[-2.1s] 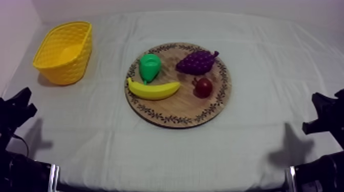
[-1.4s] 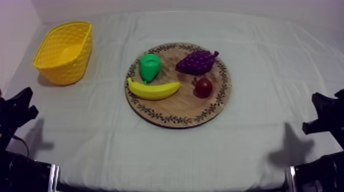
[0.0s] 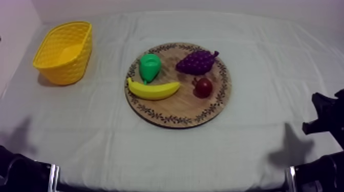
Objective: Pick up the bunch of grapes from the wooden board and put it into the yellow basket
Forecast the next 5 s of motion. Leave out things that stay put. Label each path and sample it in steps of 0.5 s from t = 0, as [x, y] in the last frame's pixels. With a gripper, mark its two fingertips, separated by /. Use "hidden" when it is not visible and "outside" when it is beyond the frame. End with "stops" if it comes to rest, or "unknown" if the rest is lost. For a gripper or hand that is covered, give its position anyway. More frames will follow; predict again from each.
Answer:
robot's left gripper: [1, 43]/[1, 43] [31, 14]/[31, 14] [67, 0]/[67, 0] outside outside outside [189, 17]/[189, 17] [175, 25]/[175, 25] [157, 23]/[172, 54] [167, 32]/[182, 62] [174, 42]/[187, 69]

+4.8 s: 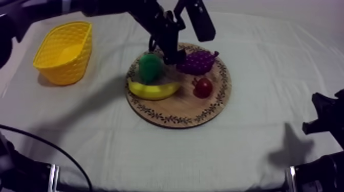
purple bunch of grapes: [197, 63] [197, 63] [197, 63] [197, 62] [195, 61] [188, 54] [164, 39] [112, 18] [64, 4] [49, 5] [59, 31]
robot's left gripper: [171, 39]/[185, 66] [181, 45]/[192, 72] [192, 51]/[201, 75] [193, 53]/[202, 75] [192, 56]/[201, 75] [190, 53]/[198, 70] [160, 42]/[174, 60] [102, 18]/[127, 21] [54, 8]/outside [44, 10]/[64, 4] [56, 37]/[75, 36]

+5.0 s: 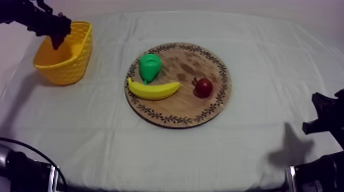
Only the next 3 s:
purple bunch of grapes: [59, 31] [60, 44] [75, 54] stops
robot's left gripper: [56, 37]/[75, 36] [58, 50]/[77, 49] [56, 48]/[75, 49] [43, 61]/[45, 61] [38, 98]/[38, 98] [29, 98]/[29, 98] [30, 99]/[30, 99]

